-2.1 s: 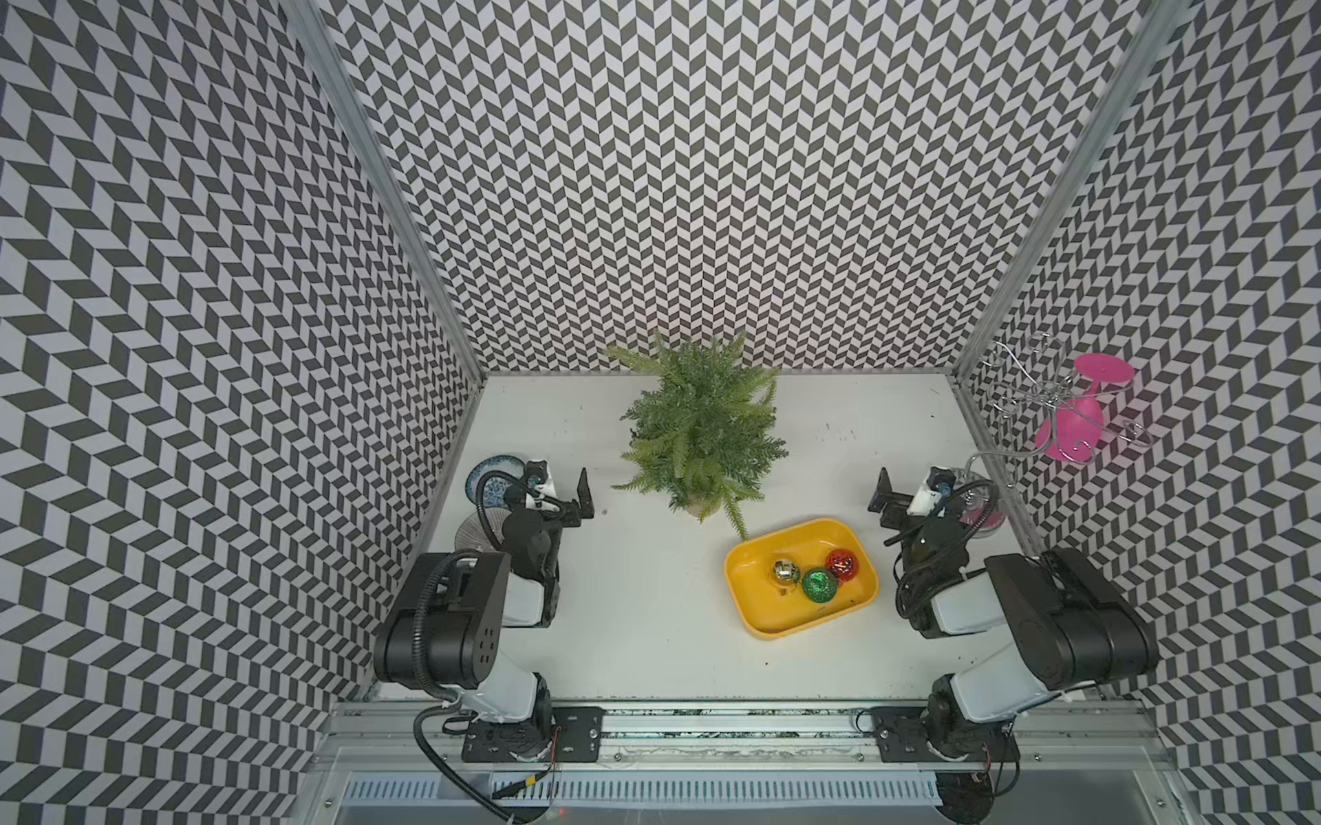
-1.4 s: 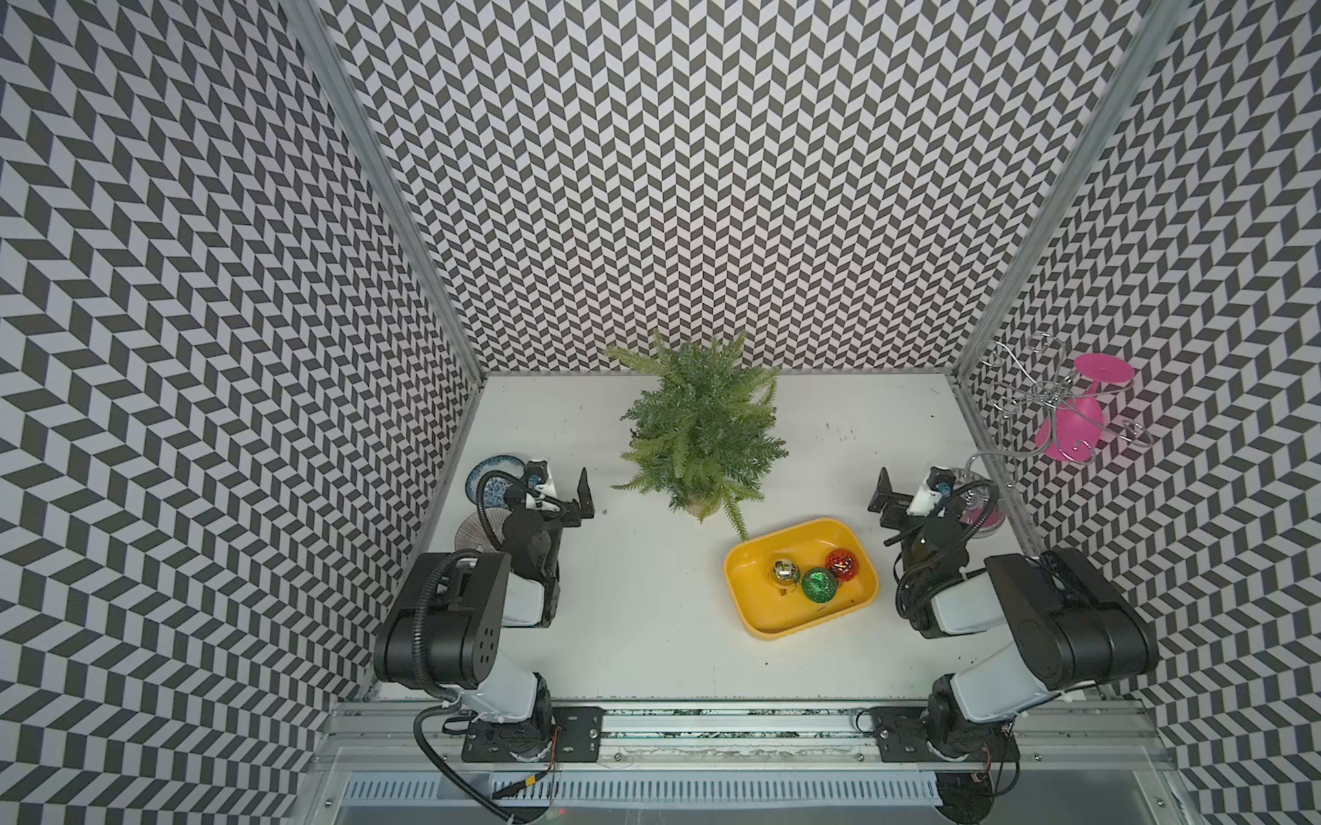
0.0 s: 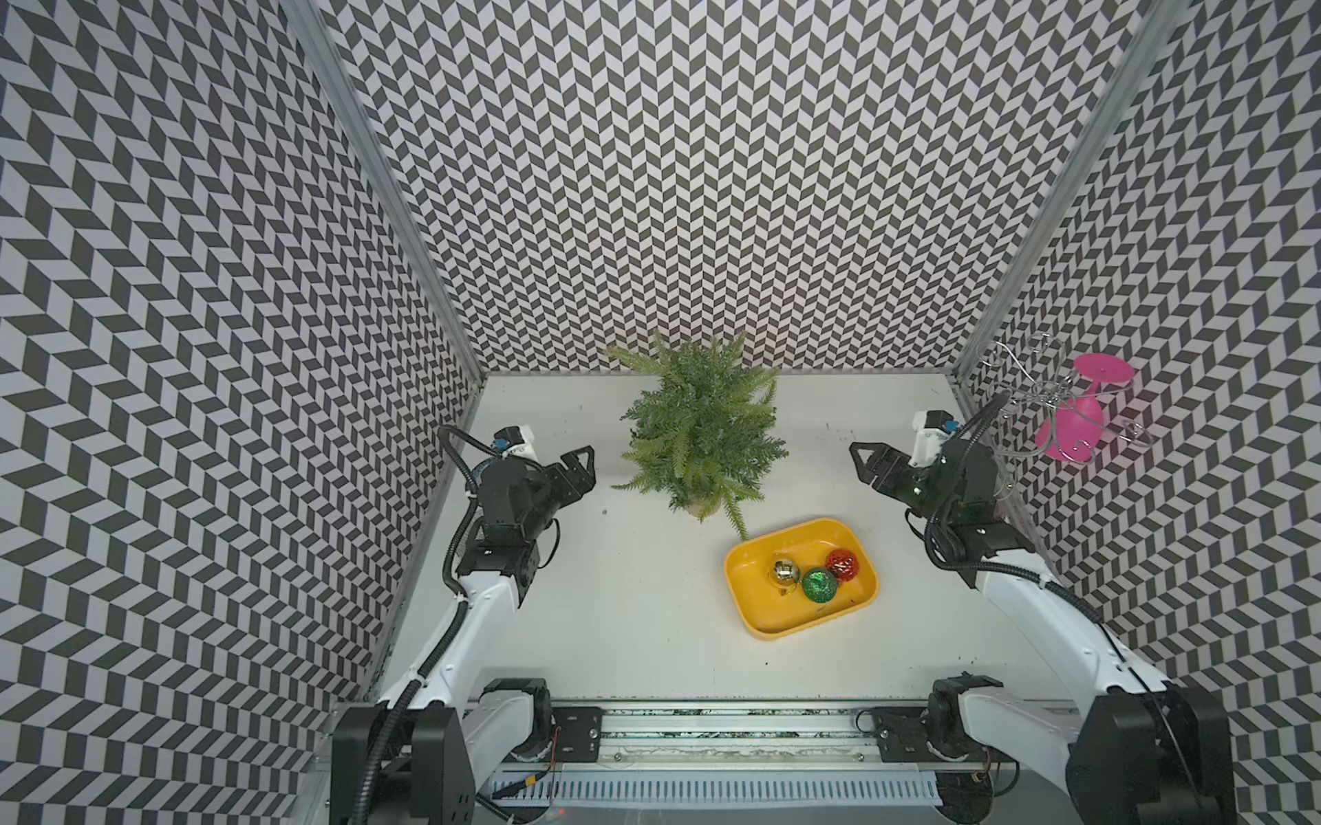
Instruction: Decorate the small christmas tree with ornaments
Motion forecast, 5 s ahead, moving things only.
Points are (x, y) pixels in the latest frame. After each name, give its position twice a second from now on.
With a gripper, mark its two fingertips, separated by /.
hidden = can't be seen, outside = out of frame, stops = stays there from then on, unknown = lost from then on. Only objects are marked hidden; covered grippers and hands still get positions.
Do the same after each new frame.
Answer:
gold ball ornament: (786, 571) (786, 571) (786, 571) hidden hidden (784, 544) (792, 515) (786, 480) (767, 455) (748, 431) (742, 415)
robot's left gripper: (559, 465)/(590, 450) (622, 529)/(648, 522) (666, 570)/(692, 570) (666, 572)/(693, 573) (666, 572)/(693, 573) (664, 571)/(691, 573) (664, 546)/(684, 553) (670, 503)/(684, 513) (687, 487)/(699, 495) (692, 474)/(704, 480) (690, 453)/(703, 459)
robot's right gripper: (850, 446)/(875, 458) (802, 531)/(834, 534) (777, 574)/(810, 571) (769, 575)/(803, 569) (768, 576)/(799, 570) (771, 568)/(800, 563) (773, 527)/(800, 523) (768, 471)/(789, 464) (755, 451)/(773, 444) (729, 431)/(747, 424) (718, 422)/(737, 414)

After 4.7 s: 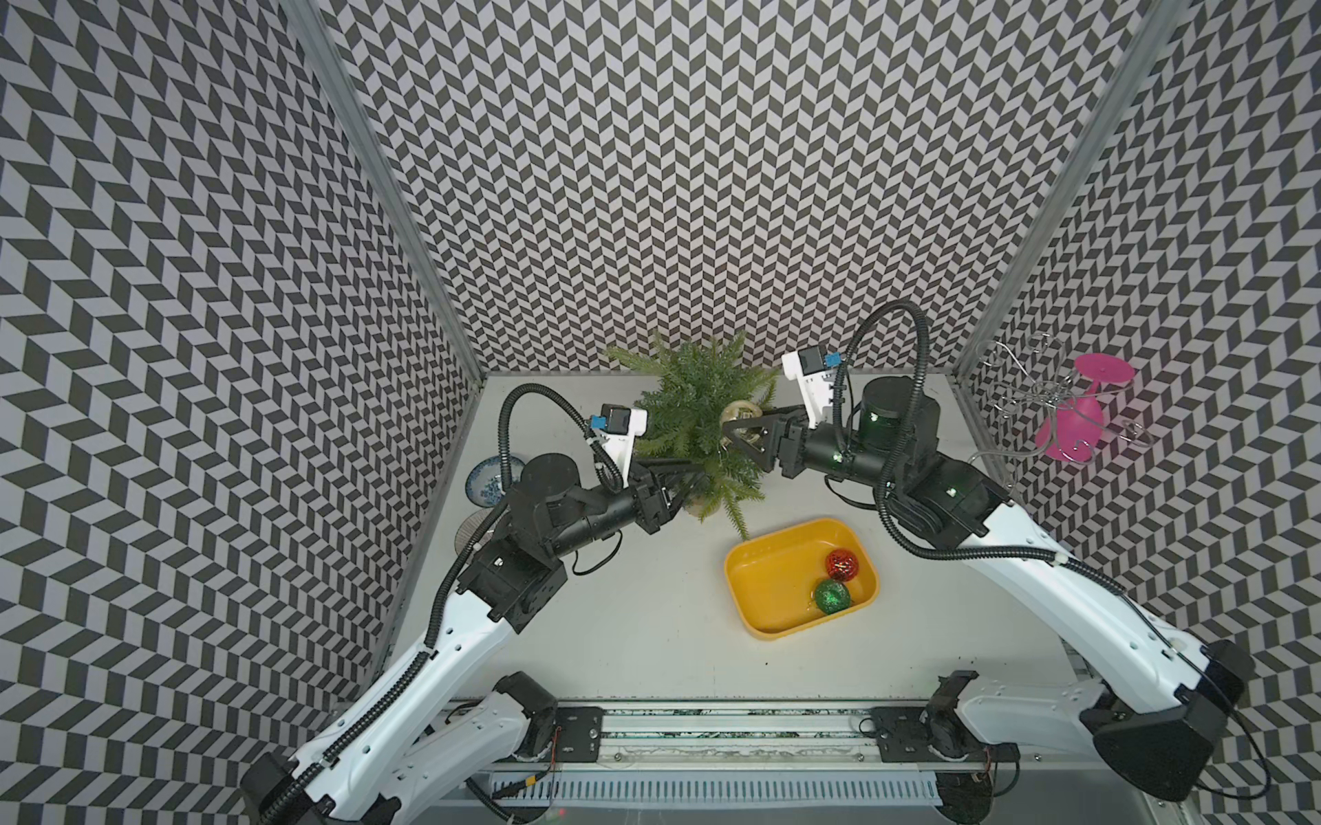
gold ball ornament: (741, 421) (743, 411) (746, 402) (746, 398) (746, 410) (755, 429) (758, 440) (757, 453) (734, 467) (726, 472) (724, 472)
robot's left gripper: (691, 462)/(703, 468) (694, 446)/(708, 451) (699, 444)/(713, 448) (701, 439)/(716, 444) (700, 434)/(716, 438) (699, 431)/(715, 435) (702, 430)/(719, 434) (705, 431)/(722, 435) (709, 430)/(726, 435) (701, 438)/(719, 443) (665, 450)/(686, 456)
robot's right gripper: (723, 428)/(742, 420) (719, 417)/(738, 409) (728, 401)/(749, 396) (727, 403)/(748, 398) (729, 404)/(752, 401) (742, 426)/(763, 426) (739, 436)/(757, 437) (741, 451)/(756, 455) (738, 453)/(752, 457) (733, 465)/(748, 467) (744, 470)/(765, 468)

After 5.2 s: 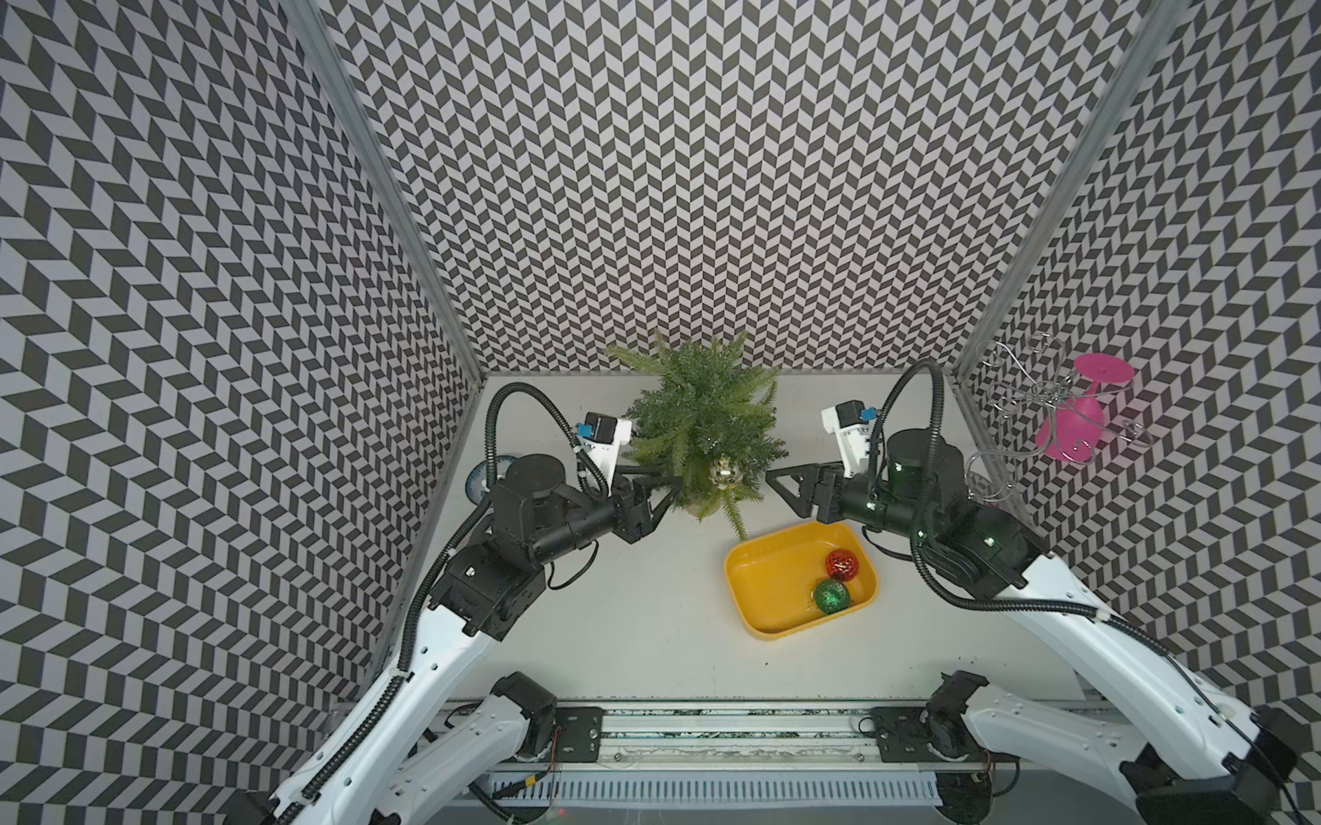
red ball ornament: (842, 563) (842, 563) hidden hidden hidden hidden hidden hidden hidden (809, 468) (787, 411)
robot's left gripper: (662, 472)/(683, 482) (666, 532)/(686, 546) (666, 543)/(685, 557) (665, 542)/(684, 556) (663, 543)/(682, 555) (663, 543)/(682, 554) (662, 542)/(681, 554) (661, 541)/(680, 552) (662, 532)/(681, 543) (668, 503)/(685, 512) (677, 462)/(692, 469)
robot's right gripper: (766, 476)/(790, 474) (811, 524)/(844, 530) (819, 566)/(859, 577) (812, 567)/(852, 576) (796, 545)/(834, 551) (799, 536)/(836, 540) (802, 538)/(835, 541) (803, 536)/(834, 538) (797, 506)/(827, 511) (792, 472)/(817, 474) (765, 410)/(786, 410)

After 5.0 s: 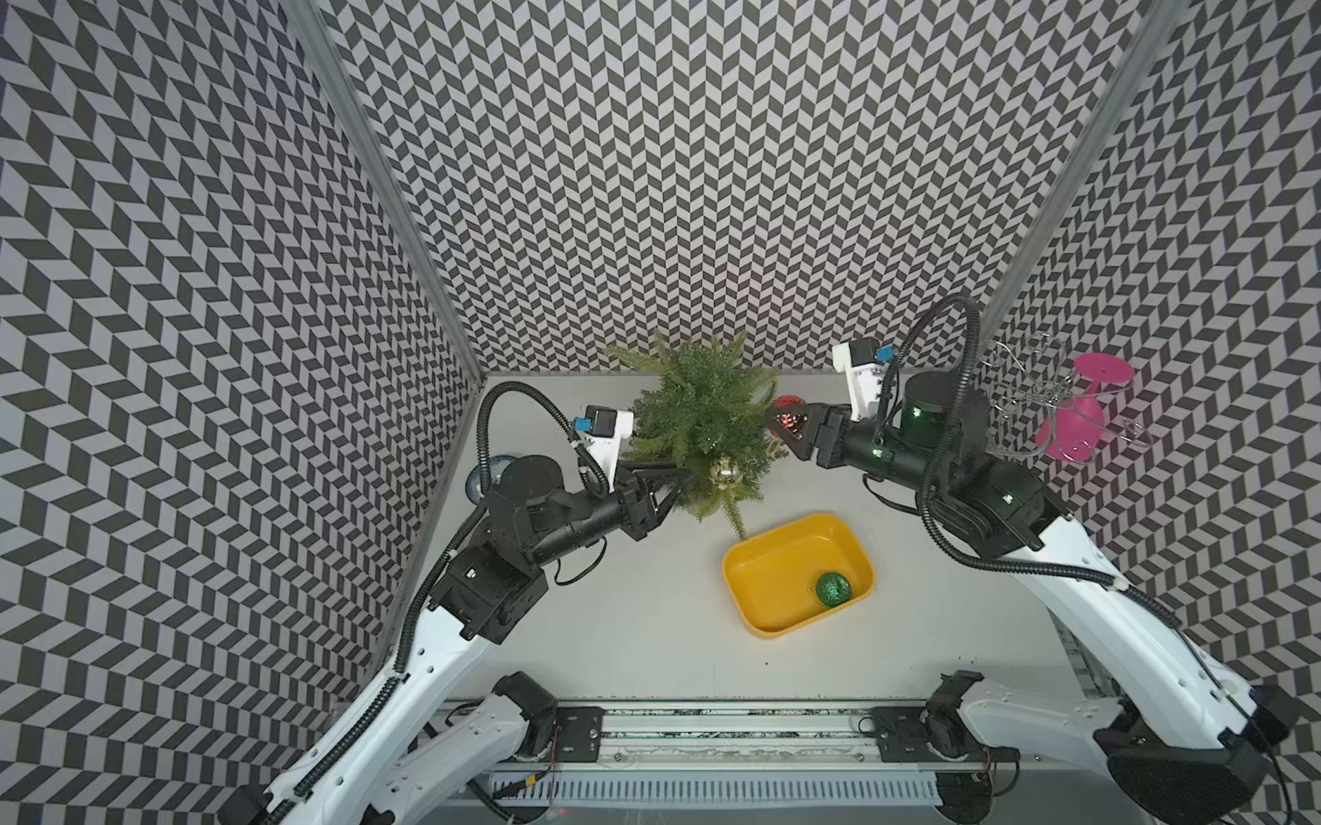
red ball ornament: (789, 415) (760, 365) (733, 332) (722, 327) (724, 342) (729, 354) (741, 367) (747, 381) (749, 392) stops
robot's left gripper: (676, 466)/(691, 473) (694, 426)/(707, 432) (687, 404)/(701, 408) (674, 403)/(689, 407) (675, 407)/(691, 411) (676, 410)/(692, 414) (676, 411)/(692, 415) (693, 399)/(709, 403) (701, 373)/(716, 375) stops
robot's right gripper: (766, 414)/(788, 414) (735, 365)/(755, 365) (711, 331)/(729, 333) (702, 320)/(721, 321) (701, 345)/(722, 346) (713, 347)/(733, 347) (718, 365)/(738, 363) (728, 385)/(746, 382) (730, 391)/(746, 390) stops

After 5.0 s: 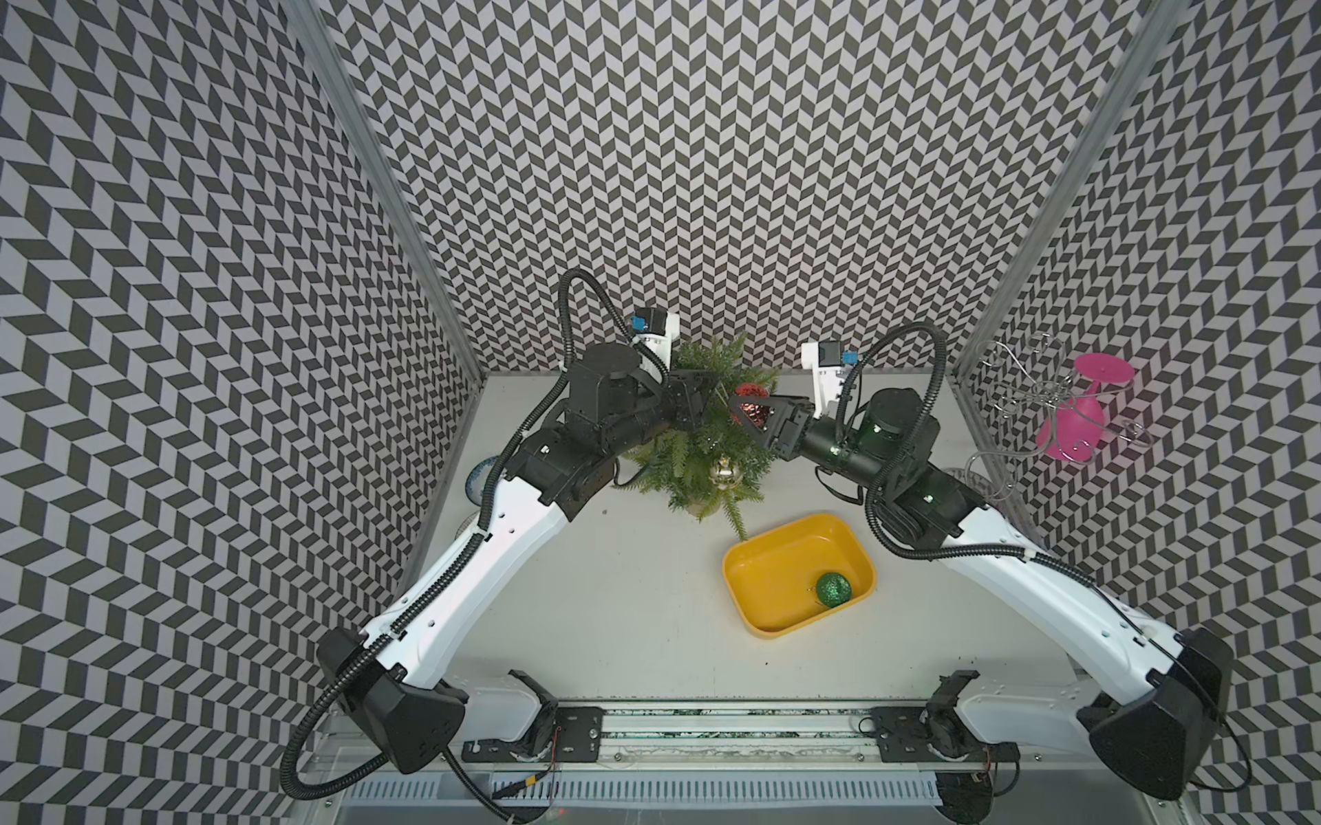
red ball ornament: (751, 402) (741, 428) stops
robot's left gripper: (707, 375)/(717, 375) (706, 374)/(716, 375) (703, 372)/(717, 374) (685, 381)/(705, 386) (672, 453)/(694, 463) (673, 517)/(694, 532) (673, 546)/(694, 561) stops
robot's right gripper: (729, 401)/(745, 400) (735, 411)/(751, 410) (747, 416)/(763, 414) (759, 430)/(777, 428) (784, 462)/(808, 462) (808, 513)/(841, 518) (811, 562)/(853, 568) (813, 582)/(855, 586) (801, 583)/(839, 588) (805, 587)/(846, 590) (802, 595)/(844, 595)

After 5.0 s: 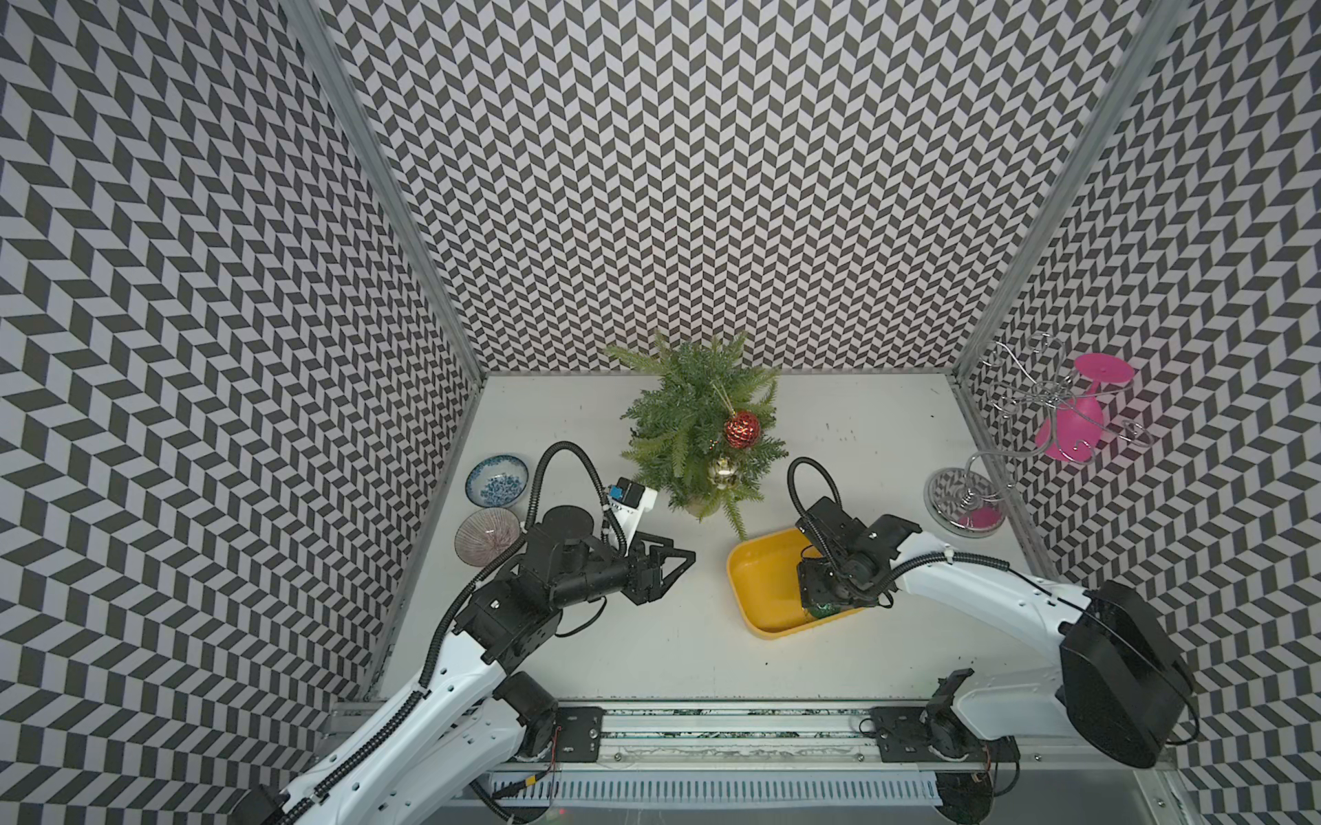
green ball ornament: (822, 600) (819, 600) (817, 594) (797, 541) (789, 511) (758, 476) (719, 442) (674, 434) (649, 430) stops
robot's left gripper: (674, 545)/(695, 557) (675, 544)/(695, 557) (675, 544)/(695, 556) (675, 522)/(695, 534) (674, 507)/(688, 515) (650, 488)/(663, 492) (623, 467)/(639, 468) (594, 474)/(613, 470) (589, 475)/(609, 470) (593, 474)/(614, 469) (601, 467)/(622, 463)
robot's right gripper: (802, 595)/(844, 595) (802, 602)/(838, 601) (800, 594)/(834, 593) (782, 541)/(812, 541) (773, 510)/(799, 507) (744, 477)/(768, 471) (700, 440)/(724, 432) (655, 438)/(679, 427) (629, 436)/(654, 425) (636, 431)/(662, 420) (642, 436)/(669, 425)

